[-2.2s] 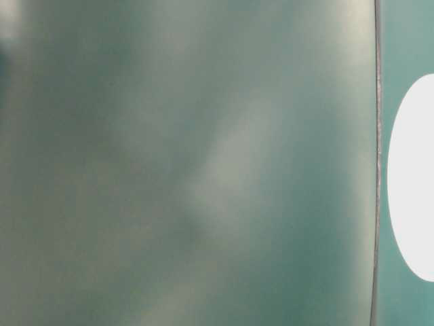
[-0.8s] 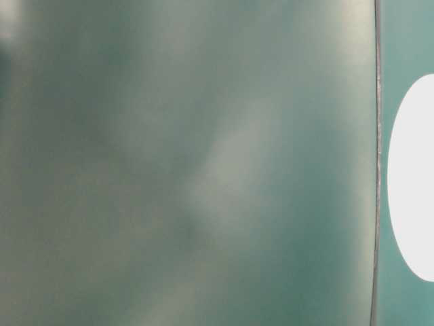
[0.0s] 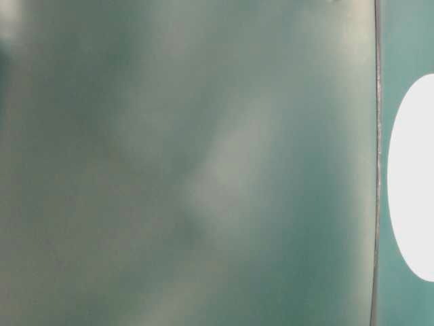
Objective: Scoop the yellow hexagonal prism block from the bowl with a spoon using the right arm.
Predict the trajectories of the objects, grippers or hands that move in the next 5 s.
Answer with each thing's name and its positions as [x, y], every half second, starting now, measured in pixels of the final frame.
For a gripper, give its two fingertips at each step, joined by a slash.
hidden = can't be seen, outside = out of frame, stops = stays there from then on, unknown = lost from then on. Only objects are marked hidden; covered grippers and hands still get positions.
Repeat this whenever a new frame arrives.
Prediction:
robot's right gripper: outside outside outside outside outside outside outside outside outside outside [355, 22]/[344, 39]

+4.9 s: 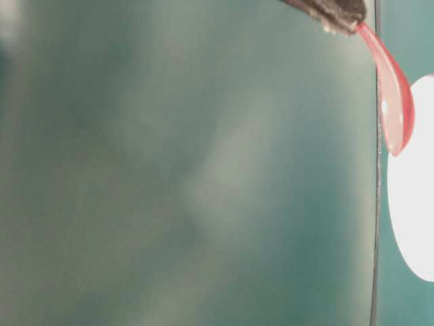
red plastic spoon: [382, 60] [390, 64] [406, 84] [429, 95] [429, 96] [432, 113] [430, 149] [420, 168] [398, 181] [363, 182] [300, 164]
yellow hexagonal prism block: hidden hidden hidden hidden hidden hidden hidden hidden hidden [394, 252] [318, 231]
robot's right gripper: [356, 13]/[342, 33] [352, 34]/[344, 46] [387, 73]/[374, 83] [413, 90]/[397, 98] [413, 89]/[397, 96] [423, 111]/[406, 116] [418, 150]/[401, 151] [401, 168]/[386, 167] [382, 181]/[369, 178] [343, 176]/[334, 174] [277, 158]/[273, 154]

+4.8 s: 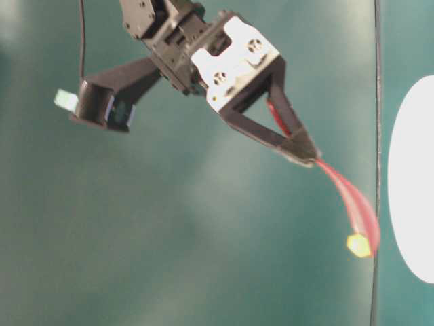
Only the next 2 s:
red plastic spoon: [334, 176] [257, 149] [231, 130] [217, 118] [220, 117]
yellow hexagonal prism block: [359, 245] [266, 212] [236, 192] [220, 179] [224, 177]
robot's right gripper: [310, 167]/[304, 165] [237, 133]/[236, 131] [185, 90]/[192, 95] [186, 91]/[193, 95] [201, 82]/[207, 90]

